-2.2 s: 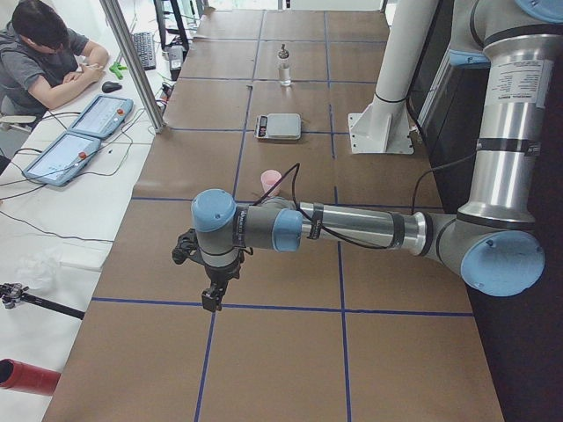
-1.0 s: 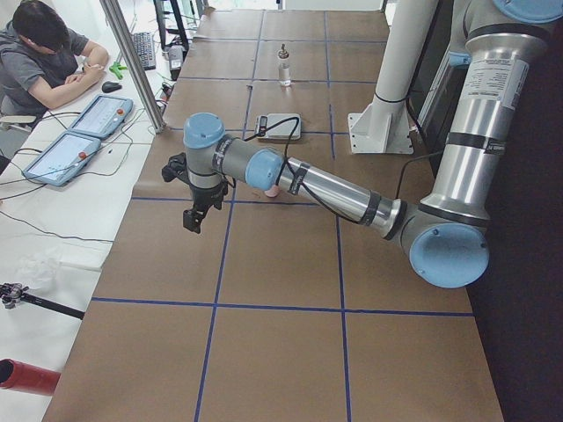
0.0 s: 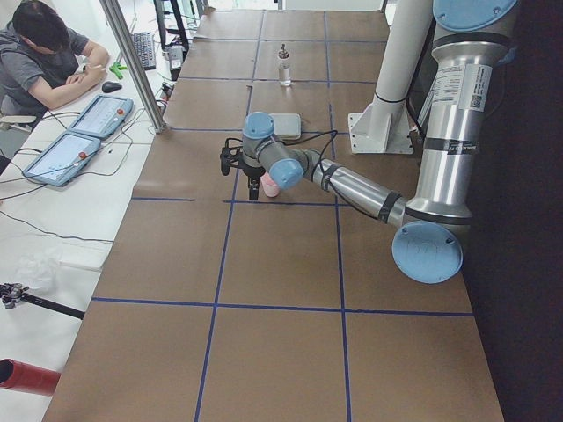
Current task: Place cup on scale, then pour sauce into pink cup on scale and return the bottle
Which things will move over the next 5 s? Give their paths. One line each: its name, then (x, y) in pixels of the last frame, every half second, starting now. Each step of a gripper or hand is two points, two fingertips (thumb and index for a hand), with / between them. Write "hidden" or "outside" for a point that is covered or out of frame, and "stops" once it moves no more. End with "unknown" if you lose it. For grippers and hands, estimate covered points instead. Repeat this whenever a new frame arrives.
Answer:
pink cup: (271, 183) (271, 183) (271, 183) (271, 182) (270, 179) (270, 177) (271, 157) (274, 129) (276, 106) (281, 113) (281, 115)
robot's left gripper: (252, 199)/(252, 177) (270, 195)/(267, 175) (274, 195)/(271, 176) (274, 197)/(271, 178) (274, 194)/(272, 180) (272, 187)/(272, 186) (268, 155)/(268, 154) (268, 115)/(268, 115) (282, 110)/(281, 109) (286, 116)/(286, 115) (287, 118)/(287, 117)

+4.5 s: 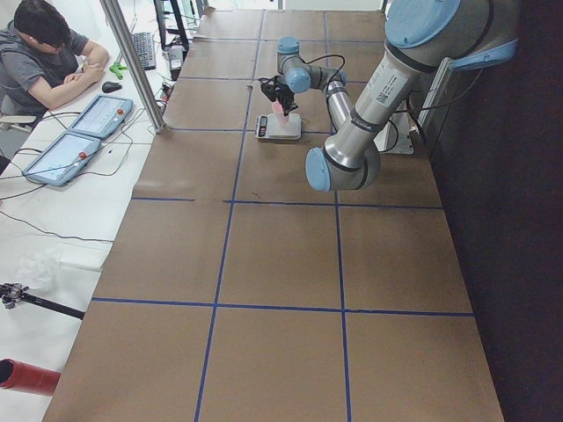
robot's left gripper: (286, 116)/(286, 115) (287, 118)/(287, 117) (288, 120)/(286, 117) (293, 119)/(284, 105) (287, 107)/(279, 92) (261, 110)/(255, 92) (237, 120)/(236, 102) (210, 154)/(218, 135) (197, 206)/(218, 189) (191, 229)/(214, 211) (186, 250)/(209, 232)
robot's right gripper: (272, 3)/outside (272, 3)/outside (272, 3)/outside (272, 3)/outside outside (277, 6)/(279, 1) (291, 23)/(294, 17) (297, 40)/(299, 33) (300, 49)/(300, 41) (297, 60)/(297, 52) (296, 67)/(296, 58)

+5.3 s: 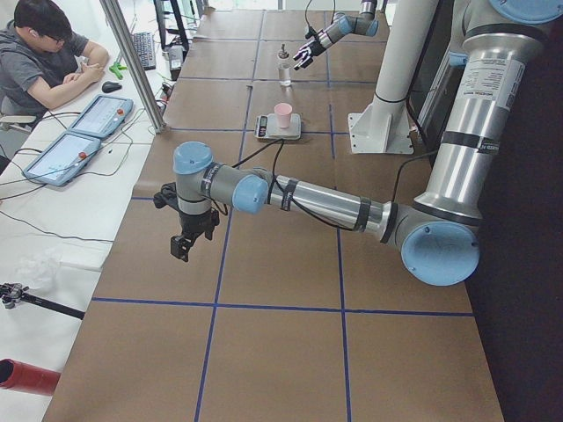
clear glass sauce bottle: (284, 68) (284, 68) (284, 68) (284, 68) (284, 68) (284, 68) (283, 67) (280, 58) (275, 55) (267, 54) (261, 53)
robot's left gripper: (186, 259)/(208, 240) (185, 261)/(208, 241) (185, 260)/(208, 240) (185, 259)/(208, 239) (185, 258)/(207, 239) (184, 255)/(207, 236) (184, 253)/(207, 234) (184, 253)/(207, 234) (188, 257)/(210, 238) (200, 267)/(221, 247) (219, 283)/(237, 258)
robot's right gripper: (296, 70)/(295, 61) (294, 77)/(293, 68) (292, 80)/(291, 70) (288, 78)/(287, 67) (284, 77)/(284, 66) (282, 81)/(282, 70) (280, 78)/(279, 70) (278, 69)/(276, 63) (271, 63)/(269, 56) (263, 64)/(260, 54) (258, 66)/(254, 54)

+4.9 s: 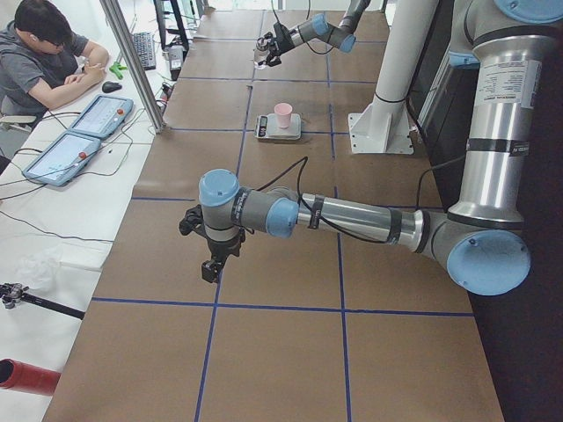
clear glass sauce bottle: (261, 53) (261, 54) (264, 60) (268, 68) (270, 71) (273, 73) (273, 72) (273, 70) (273, 71) (274, 73) (275, 67)
robot's left gripper: (216, 280)/(235, 257) (226, 290)/(243, 265) (228, 295)/(245, 269) (229, 297)/(245, 271) (229, 298)/(245, 272) (229, 298)/(245, 271) (229, 297)/(245, 271) (228, 296)/(244, 270) (226, 294)/(243, 268) (225, 292)/(242, 266) (223, 290)/(240, 264)
robot's right gripper: (258, 66)/(255, 54) (258, 69)/(253, 56) (264, 76)/(259, 63) (266, 78)/(261, 65) (266, 78)/(262, 66) (267, 76)/(263, 65) (267, 73)/(263, 64) (266, 71)/(263, 62) (266, 70)/(263, 61) (267, 75)/(264, 63) (269, 76)/(266, 62)

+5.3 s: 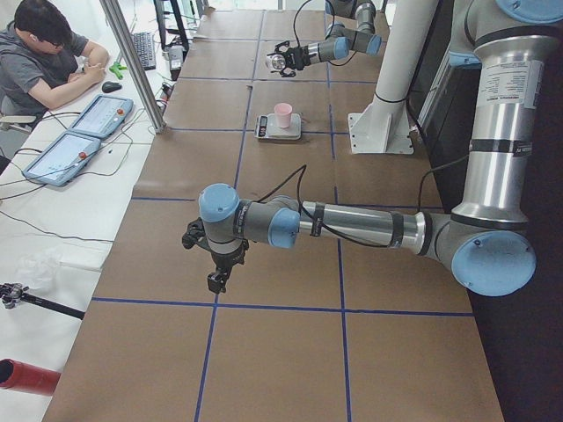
clear glass sauce bottle: (275, 62) (278, 60) (278, 57) (274, 53) (274, 50) (278, 52) (282, 56) (283, 59) (283, 62) stops
human hand on the left: (90, 65)/(101, 67) (90, 65)/(101, 67) (90, 65)/(101, 67) (90, 65)/(101, 67) (90, 65)/(101, 67) (90, 65)/(102, 67) (91, 66)/(103, 68) (84, 63)/(96, 63) (77, 60)/(88, 58) (71, 57)/(83, 55) outside
robot's left gripper: (223, 290)/(240, 264) (221, 288)/(239, 262) (220, 285)/(238, 259) (220, 282)/(238, 257) (219, 281)/(237, 256) (218, 279)/(237, 254) (217, 278)/(236, 254) (217, 278)/(236, 254) (216, 277)/(235, 253) stops
robot's right gripper: (272, 72)/(268, 58) (275, 72)/(271, 58) (275, 69)/(273, 56) (269, 65)/(269, 53) (270, 62)/(272, 52) (273, 61)/(275, 54) (278, 68)/(279, 61) (279, 70)/(280, 63) (280, 73)/(281, 65) stops

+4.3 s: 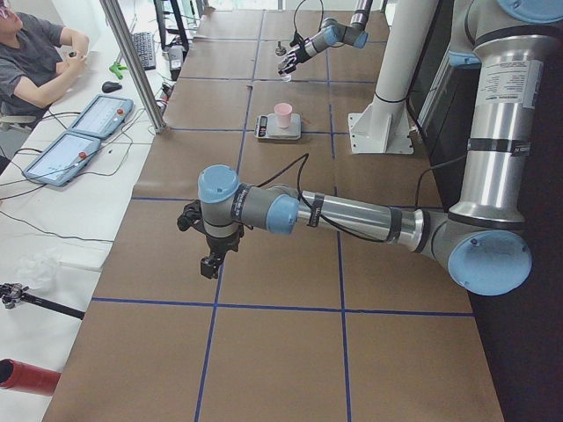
robot's right gripper: (280, 74)/(281, 66) (280, 74)/(281, 67) (280, 75)/(281, 67) (280, 75)/(281, 67) (280, 75)/(283, 65) (283, 76)/(285, 66) (286, 75)/(288, 64) (288, 75)/(289, 65) (294, 73)/(295, 64) (307, 68)/(309, 58) (312, 57)/(316, 48)

